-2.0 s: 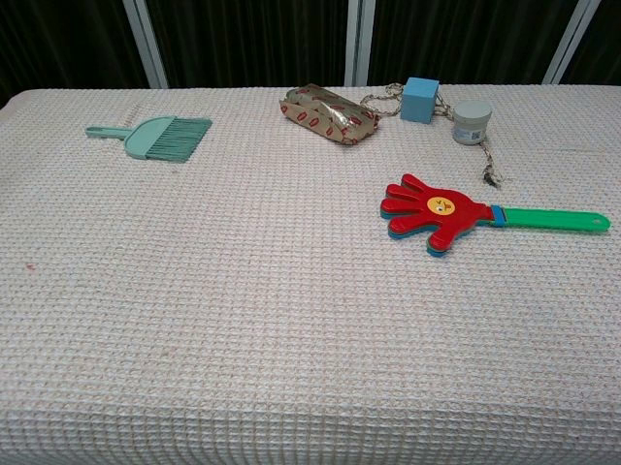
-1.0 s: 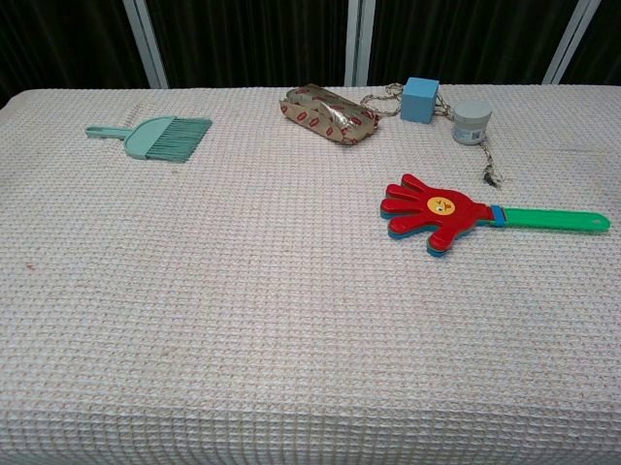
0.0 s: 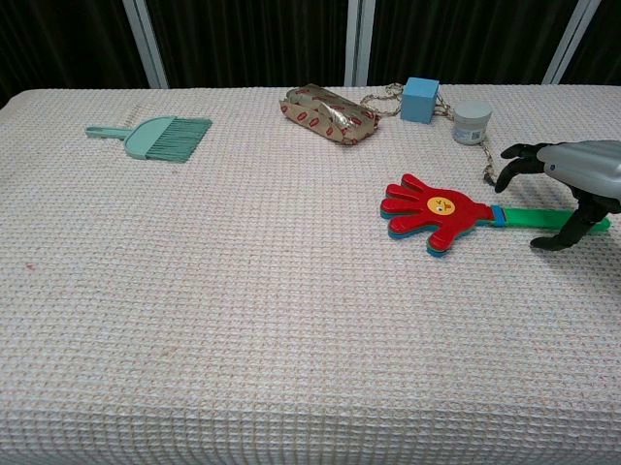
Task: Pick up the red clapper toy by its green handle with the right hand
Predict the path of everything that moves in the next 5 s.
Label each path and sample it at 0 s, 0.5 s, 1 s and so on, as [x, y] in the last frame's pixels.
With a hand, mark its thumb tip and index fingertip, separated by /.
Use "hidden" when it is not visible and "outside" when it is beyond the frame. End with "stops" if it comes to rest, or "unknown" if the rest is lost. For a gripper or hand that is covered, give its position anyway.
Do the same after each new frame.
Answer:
red hand-shaped clapper toy with green handle: [475, 214] [475, 214] [475, 215] [473, 212] [469, 199] [467, 179] [467, 167] hidden hidden [487, 12] hidden
right robot hand: [532, 243]/[497, 190] [526, 239]/[502, 203] [523, 229]/[506, 207] [521, 217]/[503, 198] [518, 196]/[500, 179] [516, 181]/[501, 164] [529, 138]/[515, 121] [560, 48]/[542, 35] [585, 8]/[567, 1] [576, 21]/[562, 0] outside

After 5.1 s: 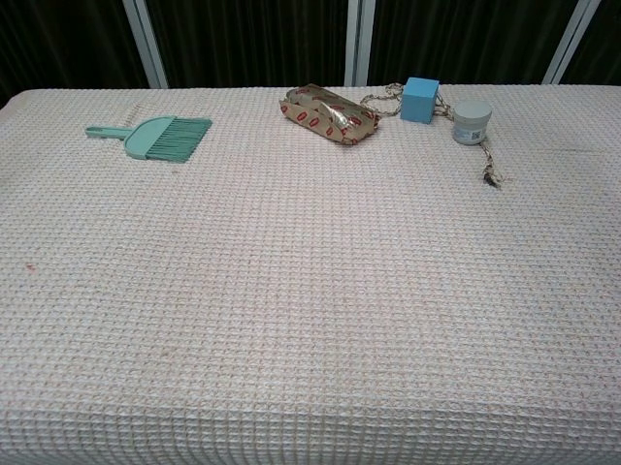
red hand-shaped clapper toy with green handle: hidden hidden [507, 101] [519, 35] hidden hidden [514, 61] [519, 2] hidden [492, 138] [476, 172]
right robot hand: outside outside [578, 97]/[555, 77] [595, 43]/[572, 14] outside outside [589, 73]/[571, 50] [596, 35]/[584, 12] outside [565, 140]/[538, 116] [542, 179]/[519, 154]

